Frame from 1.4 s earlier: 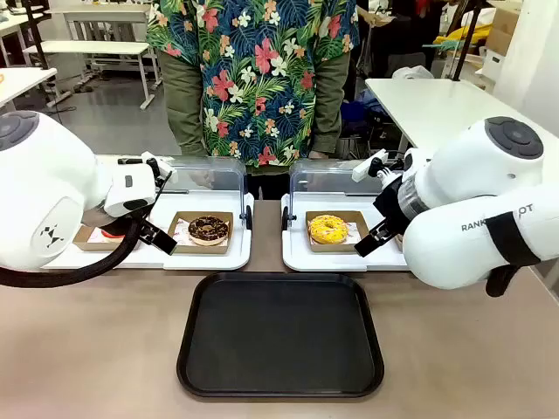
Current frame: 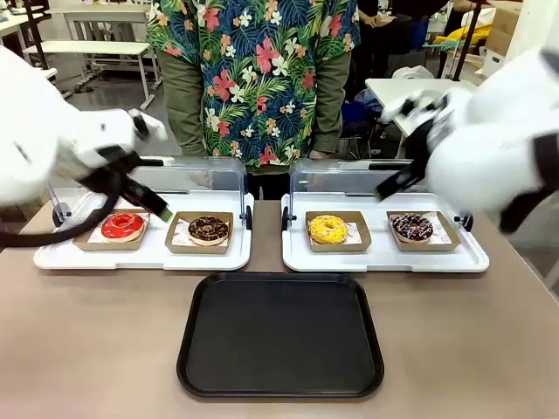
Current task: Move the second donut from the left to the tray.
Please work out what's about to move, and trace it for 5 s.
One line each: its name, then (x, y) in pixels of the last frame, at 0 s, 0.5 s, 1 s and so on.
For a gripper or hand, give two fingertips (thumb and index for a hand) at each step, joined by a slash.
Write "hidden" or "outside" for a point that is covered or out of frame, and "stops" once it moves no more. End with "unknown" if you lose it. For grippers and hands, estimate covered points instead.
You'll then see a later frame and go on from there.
robot's left gripper: (169, 222)/(141, 205) (72, 167)/(70, 149) outside/(16, 147) (3, 185)/(23, 159) stops
robot's right gripper: (404, 188)/(372, 204) (517, 149)/(495, 157) outside outside outside stops

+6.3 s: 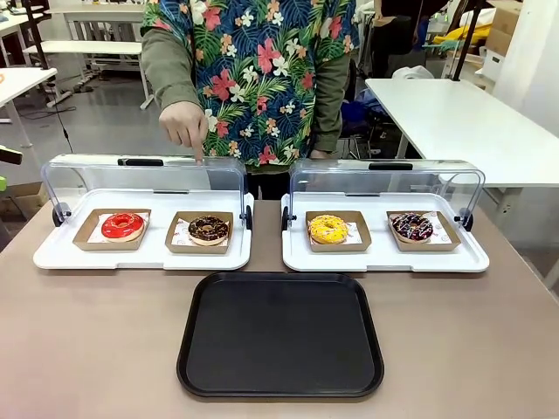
hand on the right: (311, 176)/(315, 186) (301, 173)/(306, 182) (291, 169)/(296, 179) (301, 174)/(305, 183) (321, 178)/(325, 187) (313, 179)/(317, 187) stops
robot's left gripper: (4, 184)/(19, 158) (4, 184)/(19, 158) (4, 184)/(19, 158) (4, 184)/(19, 158) (40, 174)/(52, 147) (136, 195)/(147, 167) (163, 223)/(172, 194) (169, 240)/(179, 212) (174, 247)/(184, 220) (173, 253)/(183, 224) (176, 256)/(184, 233)

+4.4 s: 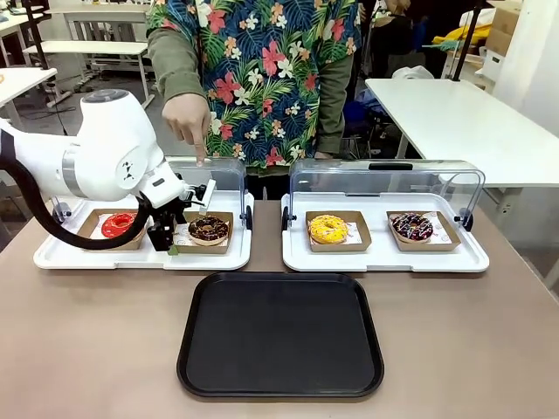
chocolate sprinkle donut in paper box: (201, 232) (201, 232) (201, 232) (202, 232) (201, 230) (202, 230) (197, 218) (203, 216) (223, 245) (259, 280) (283, 300)
hand on the left: (205, 136)/(201, 165) (205, 136)/(201, 166) (205, 136)/(201, 166) (205, 136)/(201, 166) (208, 143)/(202, 169) (215, 175)/(210, 182) (215, 179)/(210, 186) (215, 180)/(210, 187) (215, 180)/(210, 187) (215, 180)/(210, 187) outside
robot's left gripper: (173, 252)/(183, 223) (174, 257)/(184, 228) (178, 250)/(180, 243) (176, 252)/(178, 246) (177, 249)/(177, 248) (178, 249)/(178, 248) (173, 239)/(173, 239) (178, 239)/(178, 238) (196, 274)/(196, 273) (234, 311)/(234, 310) (258, 333)/(258, 332)

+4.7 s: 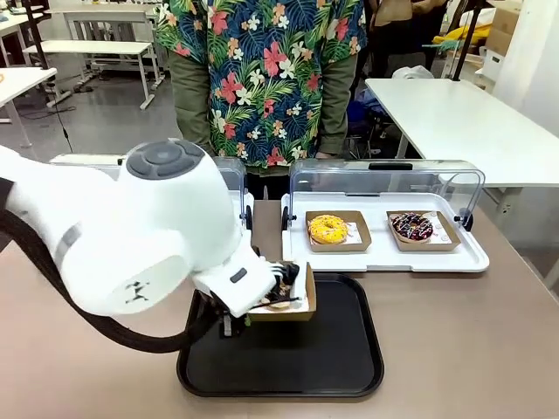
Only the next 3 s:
chocolate sprinkle donut in paper box: (274, 292) (289, 305) (293, 314) stops
robot's left gripper: (246, 320)/(246, 320) (263, 338)/(263, 337) (262, 345)/(262, 344) (259, 354)/(262, 333) (254, 343)/(257, 313) (251, 339)/(256, 290) (250, 338)/(255, 289)

